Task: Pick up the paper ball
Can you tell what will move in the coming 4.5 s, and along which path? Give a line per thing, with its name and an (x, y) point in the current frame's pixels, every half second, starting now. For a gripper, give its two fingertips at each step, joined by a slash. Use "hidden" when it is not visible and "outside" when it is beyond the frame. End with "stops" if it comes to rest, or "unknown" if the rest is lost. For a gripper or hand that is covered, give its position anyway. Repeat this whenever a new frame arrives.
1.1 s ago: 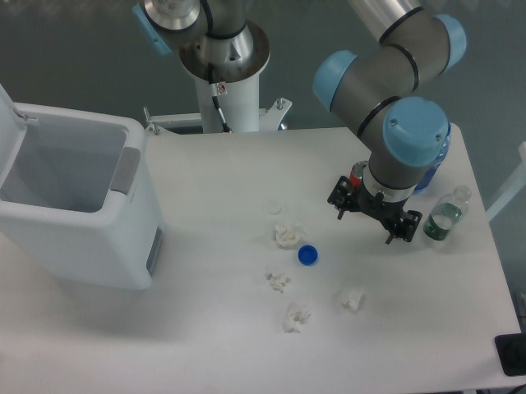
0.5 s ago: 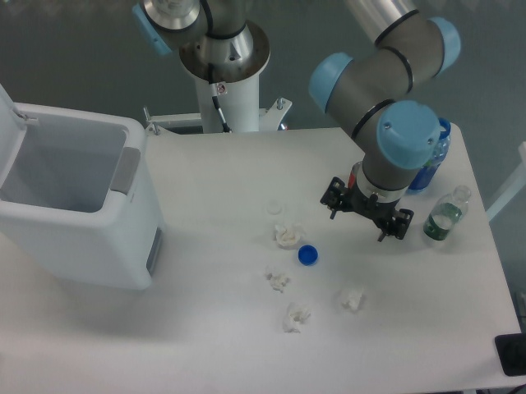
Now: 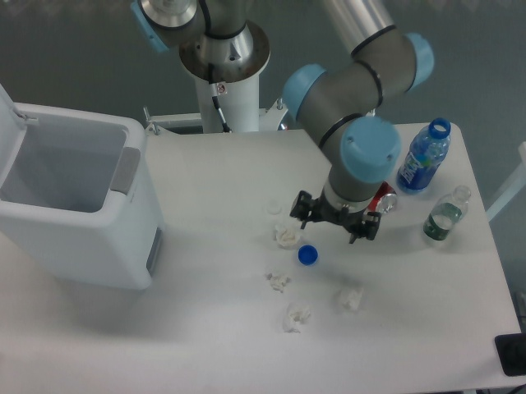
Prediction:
crumpled white paper ball: (288, 236) (288, 236) (288, 236) (288, 236) (288, 236) (288, 236) (288, 236) (291, 236) (307, 238) (323, 238)
gripper: (352, 239)/(307, 224) (324, 264)/(281, 252) (297, 250)/(258, 237) (291, 238)/(254, 225) (302, 237)/(265, 225) (311, 237)/(274, 226) (308, 239)/(276, 229) (294, 235)/(294, 235) (309, 238)/(305, 237) (330, 234)/(330, 234)

